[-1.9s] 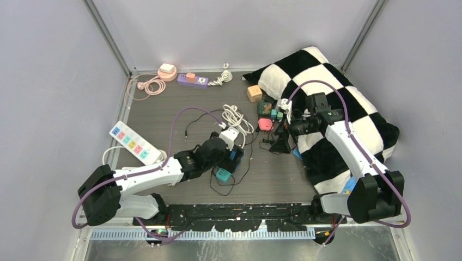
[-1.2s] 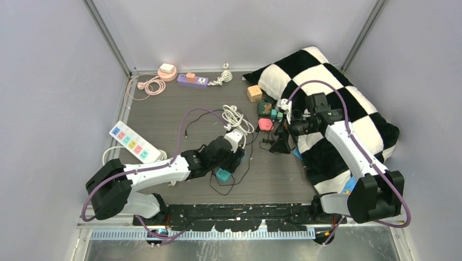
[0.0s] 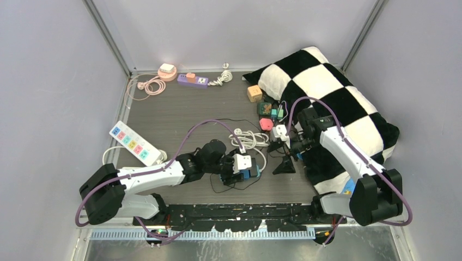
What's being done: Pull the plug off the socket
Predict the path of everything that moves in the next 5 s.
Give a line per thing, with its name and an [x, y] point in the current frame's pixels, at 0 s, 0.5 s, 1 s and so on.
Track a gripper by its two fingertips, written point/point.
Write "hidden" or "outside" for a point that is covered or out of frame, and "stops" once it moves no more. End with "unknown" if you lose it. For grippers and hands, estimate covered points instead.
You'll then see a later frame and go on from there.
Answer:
teal power strip: [240, 174] [241, 174] [240, 174] [239, 169] [239, 164] [239, 166] [239, 169] [240, 172] stops
blue cube plug adapter: [243, 171] [243, 171] [240, 167] [237, 159] [236, 153] [236, 155] [237, 160] [239, 165] [239, 171] stops
black plug adapter: [253, 167] [254, 168] [251, 163] [247, 155] [245, 148] [246, 150] [247, 155] [250, 162] [250, 169] stops
robot's left gripper: [242, 165]/[244, 180] [244, 166]/[245, 180] [239, 161]/[243, 173] [233, 151]/[239, 159] [232, 148]/[238, 154] [233, 150]/[238, 156] [233, 154]/[237, 161] [239, 160]/[242, 172] [240, 166]/[241, 180] stops
robot's right gripper: [272, 172]/[266, 152] [268, 171]/[264, 149] [267, 172]/[263, 151] [266, 170]/[263, 149] [265, 169]/[263, 149] [263, 166]/[262, 148] [262, 166]/[261, 148] [263, 169]/[261, 150] [261, 175]/[258, 154] [255, 176]/[251, 155] [254, 180]/[250, 159]

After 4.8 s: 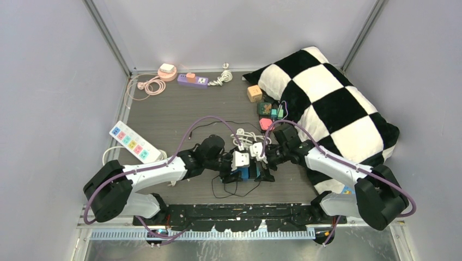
blue cube plug adapter: [241, 172] [242, 172] [242, 172] [240, 172] [239, 172] [238, 172] [238, 171] [232, 165] [228, 166] [233, 159] [240, 149]
robot's left gripper: [242, 166]/[243, 180] [243, 165]/[244, 179] [243, 165]/[244, 179] [241, 165]/[242, 179] [241, 166]/[243, 180] [238, 163]/[242, 176] [240, 165]/[242, 179] [232, 158]/[237, 171] [225, 158]/[232, 167] [228, 154]/[235, 159] [235, 143]/[242, 143]
robot's right gripper: [254, 180]/[250, 159] [254, 180]/[250, 159] [254, 179]/[249, 159] [252, 178]/[247, 161] [250, 178]/[246, 161] [250, 178]/[246, 161] [250, 177]/[246, 160] [250, 177]/[246, 160] [251, 178]/[248, 157] [254, 169]/[253, 148] [252, 162]/[255, 143]

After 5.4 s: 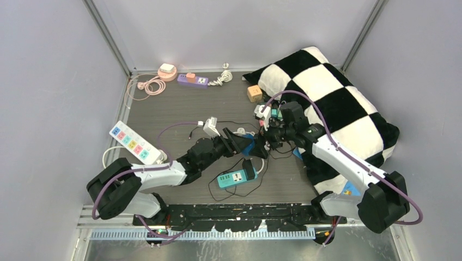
blue cube plug adapter: [247, 144] [248, 145] [252, 142] [262, 133] [272, 124] [281, 124] [285, 131] [286, 133] hidden hidden hidden
robot's left gripper: [243, 142]/[250, 139] [244, 142]/[252, 139] [245, 143]/[252, 139] [237, 143]/[248, 139] [221, 144]/[235, 149] [219, 152]/[233, 160] [227, 160]/[239, 172] [225, 160]/[237, 172] [222, 163]/[235, 173] [220, 167]/[234, 176] [216, 170]/[231, 177]
robot's right gripper: [249, 153]/[257, 137] [247, 152]/[254, 139] [249, 151]/[254, 140] [252, 152]/[257, 141] [263, 137]/[272, 129] [277, 126]/[290, 123] [275, 127]/[293, 123] [271, 136]/[283, 122] [266, 149]/[272, 134] [261, 157]/[266, 143] [256, 166]/[260, 151]

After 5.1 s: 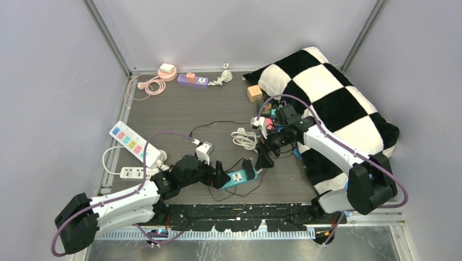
robot's left gripper: [216, 170]/[230, 177] [218, 174]/[230, 180] [211, 171]/[224, 176] [206, 181]/[215, 182] [209, 185]/[212, 185] [205, 175]/[206, 175] [199, 156]/[199, 156] [201, 135]/[201, 135] [202, 135]/[217, 136] [216, 154]/[229, 162] [224, 165]/[236, 176]

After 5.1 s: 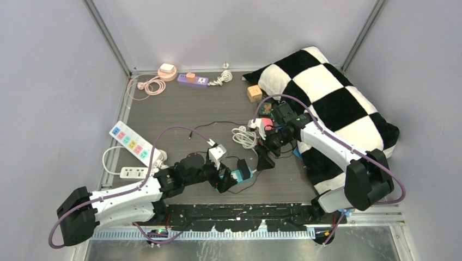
teal power strip: [232, 179] [232, 179] [232, 179] [233, 179] [237, 179] [245, 176] [247, 174] [246, 174] [243, 173] stops
black plug adapter: [244, 169] [244, 169] [244, 169] [244, 169] [246, 168] [251, 162] [252, 158] [250, 156] [247, 154] stops
coiled white cord: [246, 137] [246, 137] [246, 137] [246, 137] [245, 135] [244, 132] [242, 130] [240, 128] [238, 125] stops
robot's left gripper: [226, 167]/[237, 181] [223, 169]/[233, 186] [220, 173]/[230, 189] [223, 177]/[229, 186] [226, 178]/[234, 187] [234, 176]/[243, 182] [237, 175]/[247, 181] [238, 174]/[247, 178] [235, 174]/[245, 178] stops
robot's right gripper: [257, 169]/[260, 154] [257, 169]/[260, 154] [257, 169]/[260, 154] [257, 169]/[260, 155] [256, 165]/[261, 151] [254, 162]/[261, 148] [250, 162]/[257, 150] [248, 162]/[254, 152] [247, 160]/[252, 152] [245, 159]/[248, 153] [245, 158]/[248, 152]

